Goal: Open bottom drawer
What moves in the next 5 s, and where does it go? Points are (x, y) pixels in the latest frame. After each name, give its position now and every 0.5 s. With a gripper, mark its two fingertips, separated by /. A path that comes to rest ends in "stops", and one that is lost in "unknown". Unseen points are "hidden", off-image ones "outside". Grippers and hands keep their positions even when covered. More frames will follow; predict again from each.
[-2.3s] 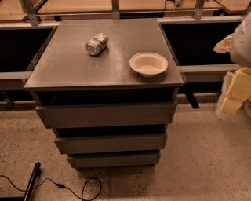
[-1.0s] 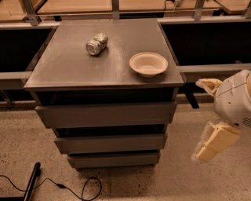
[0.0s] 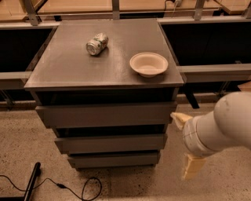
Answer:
robot gripper with yellow fingers: (171, 115)/(184, 178) (166, 129)/(178, 184) (163, 135)/(175, 186) (156, 138)/(170, 186) (141, 143)/(157, 186) (134, 154)/(150, 194) (130, 160)/(144, 199) (126, 162)/(137, 199) (125, 162)/(134, 199) (129, 162)/(137, 198) (132, 159)/(139, 195)

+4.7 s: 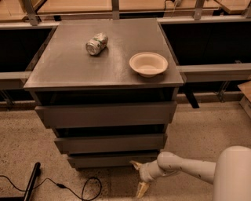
robot gripper with yellow fingers: (131, 161)/(138, 198) (133, 158)/(140, 194) (135, 156)/(141, 190) (137, 154)/(143, 187) (137, 152)/(143, 185) (140, 152)/(144, 184) (140, 153)/(142, 181) (140, 153)/(140, 176) (139, 154)/(140, 176) (139, 154)/(142, 184) (140, 153)/(143, 186)

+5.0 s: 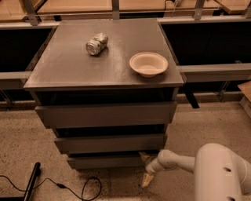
grey drawer: (113, 161) (113, 161) (113, 161) (113, 163) (113, 166) (113, 169) (113, 171) stops
robot gripper with yellow fingers: (140, 153)/(143, 186) (137, 152)/(141, 183) (138, 153)/(140, 177) (138, 157)/(139, 175) (137, 163)/(139, 180) (137, 170)/(139, 187) (136, 177)/(140, 195) (135, 173)/(140, 193) (134, 168)/(138, 189) (133, 168)/(136, 182) (132, 168)/(134, 175)

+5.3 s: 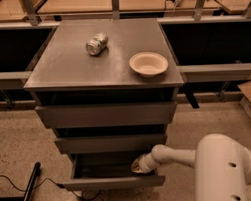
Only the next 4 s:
grey drawer: (113, 172) (113, 172) (113, 173) (113, 174) (114, 176) (114, 178) stops
robot gripper with yellow fingers: (132, 168)/(133, 171) (132, 169)/(133, 172) (133, 171)/(134, 174) (133, 174)/(134, 177) (133, 179)/(135, 182) (134, 184)/(135, 187) (134, 186)/(136, 189) (135, 186)/(137, 189) (137, 183)/(138, 185)

